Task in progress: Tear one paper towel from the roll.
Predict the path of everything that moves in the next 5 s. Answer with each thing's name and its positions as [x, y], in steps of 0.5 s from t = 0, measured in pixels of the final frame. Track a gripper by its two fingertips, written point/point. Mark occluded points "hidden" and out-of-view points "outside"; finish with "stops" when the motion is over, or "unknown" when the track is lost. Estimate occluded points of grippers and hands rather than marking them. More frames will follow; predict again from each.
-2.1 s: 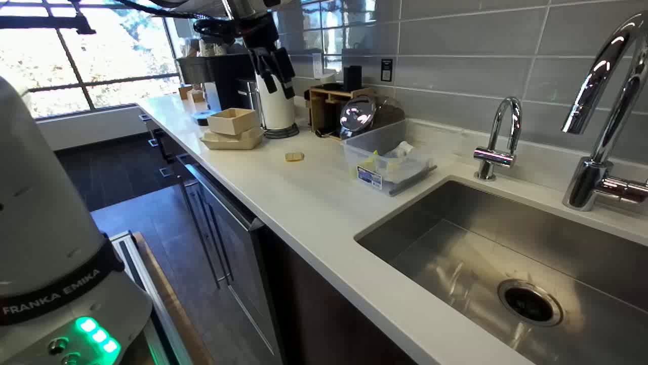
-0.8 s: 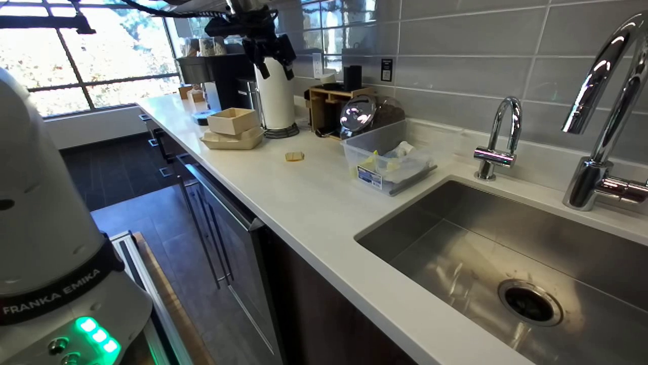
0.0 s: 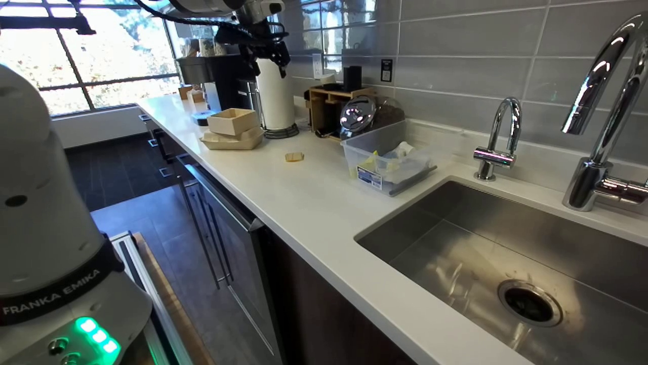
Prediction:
gripper: [284, 76]/[260, 75] [286, 70]/[263, 68] [275, 70]/[256, 61] [272, 70]/[254, 61] [269, 68]/[252, 56] [266, 68]/[251, 53] [268, 70]/[254, 55] [267, 71]/[254, 55] [265, 70]/[254, 58] stops

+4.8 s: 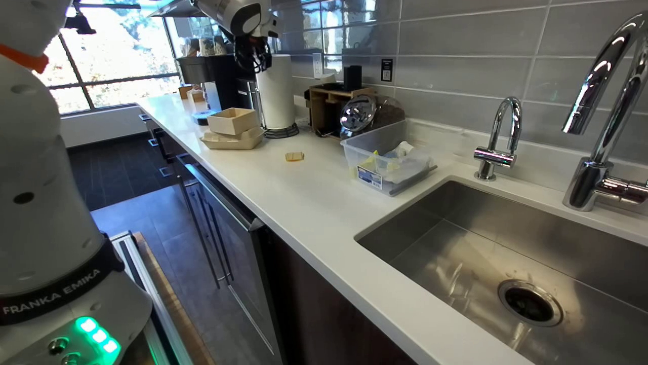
white paper towel sheet: [271, 94] [271, 94] [271, 94] [271, 94] [271, 95] [266, 97] [261, 99] [260, 100] stops
gripper: [264, 70]/[252, 56] [263, 72]/[252, 59] [266, 74]/[254, 60] [264, 72]/[257, 64] [260, 68]/[260, 68] [247, 78]/[247, 78] [239, 88]/[239, 88] [240, 96]/[240, 96] [238, 103]/[238, 103] [238, 113]/[238, 112] [243, 113]/[243, 113]

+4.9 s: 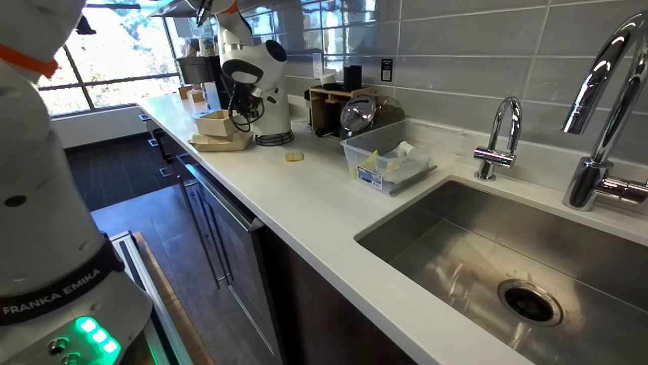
white paper towel sheet: [259, 104] [258, 104] [256, 103] [255, 103] [251, 104] [251, 107] [250, 110] [251, 115] [256, 118] [257, 123] [263, 135]
gripper: [243, 114]/[243, 114] [244, 104]/[244, 104] [240, 102]/[239, 102] [232, 104]/[232, 104] [224, 97]/[224, 97] [219, 97]/[219, 97] [218, 99]/[218, 98] [216, 108]/[216, 108] [226, 121]/[226, 121] [243, 132]/[243, 132] [247, 149]/[247, 148]

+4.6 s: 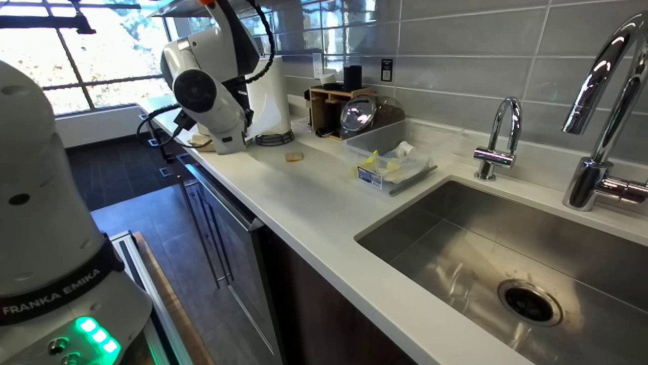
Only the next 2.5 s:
white paper towel sheet: [257, 124] [264, 138] [271, 152] [279, 164] [293, 167] [307, 170]
gripper: [243, 135]/[243, 134] [250, 149]/[250, 149] [252, 154]/[252, 154] [252, 155]/[252, 154] [275, 174]/[275, 174] [288, 176]/[291, 168]

